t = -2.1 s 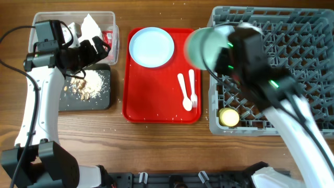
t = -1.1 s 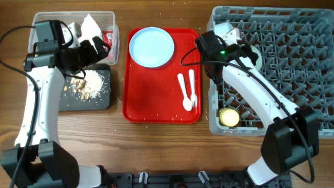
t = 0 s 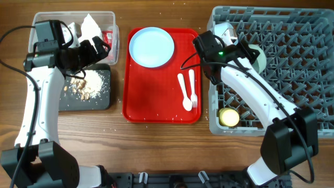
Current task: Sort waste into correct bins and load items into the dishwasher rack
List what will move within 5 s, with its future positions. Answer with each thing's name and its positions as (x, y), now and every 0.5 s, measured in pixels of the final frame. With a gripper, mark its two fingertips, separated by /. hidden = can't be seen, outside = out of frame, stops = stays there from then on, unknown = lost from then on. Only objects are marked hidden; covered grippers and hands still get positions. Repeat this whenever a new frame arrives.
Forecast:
pale green bowl: (254, 59) (245, 62) (237, 65) (231, 72) (228, 74) (228, 74) (228, 74) hidden (228, 74) stops
light blue plate: (151, 47) (151, 47) (151, 47) (151, 47) (151, 47) (151, 47) (151, 47) (151, 47) (152, 48) (180, 43) (224, 34)
robot's right gripper: (258, 53)/(258, 53) (251, 52)/(252, 52) (230, 60)/(233, 52) (212, 62)/(222, 45) (163, 58)/(179, 36) (150, 58)/(175, 52) (158, 52)/(180, 59) (170, 41)/(185, 47) (165, 56)/(172, 59) (169, 68)/(169, 68) (204, 32)/(204, 32)

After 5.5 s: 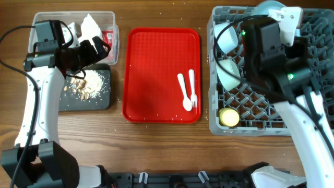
light blue plate: (268, 24) (265, 30) (263, 36) (260, 42) (259, 48) stops
white plastic spoon: (185, 92) (185, 92) (185, 92) (185, 92) (185, 92) (185, 92) (185, 92) (185, 93) (185, 93) (201, 91) (227, 88)
robot's right gripper: (300, 41)/(300, 41) (281, 38)/(281, 38) (282, 35)/(282, 35) (290, 29)/(290, 29) (276, 34)/(282, 33) (266, 21)/(296, 19) (191, 48)/(203, 47) (176, 92)/(186, 91) (182, 93)/(188, 92) (186, 95)/(187, 95) (185, 77)/(186, 77)

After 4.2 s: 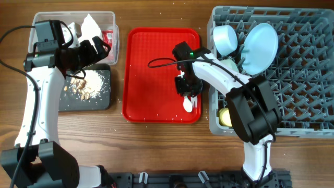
white plastic spoon: (185, 93) (211, 90) (238, 86) (255, 91) (255, 104) (254, 109) hidden hidden hidden hidden hidden
white plastic fork: (193, 89) (193, 89) (193, 89) (193, 89) (193, 89) (193, 89) (193, 89) (193, 89) (193, 92) (193, 97) (192, 98)
robot's right gripper: (184, 96)/(189, 95) (186, 94)/(187, 94) (216, 67)/(218, 67) (254, 96)/(256, 96) (256, 95)/(264, 96) (235, 74)/(245, 75) (175, 69)/(187, 69) (185, 75)/(196, 74) (189, 78)/(194, 77) (190, 89)/(195, 88) (189, 98)/(195, 97)

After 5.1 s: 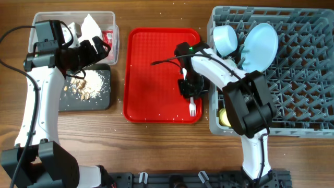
white plastic fork: (192, 98) (187, 102) (184, 94) (229, 83) (256, 79) (253, 88) (251, 97) stops
robot's right gripper: (188, 101)/(194, 100) (187, 105)/(189, 105) (184, 97)/(185, 96) (233, 66)/(235, 66) (261, 90)/(262, 90) (252, 92)/(263, 92) (240, 67)/(273, 67) (252, 82)/(288, 82) (244, 79)/(276, 76) (236, 97)/(265, 94) (236, 96)/(266, 93)

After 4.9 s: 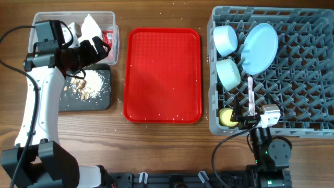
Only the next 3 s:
robot's left gripper: (89, 60)/(110, 48) (89, 60)/(110, 48) (89, 44)/(113, 39) (96, 89)/(120, 91) (94, 98)/(120, 101) stops

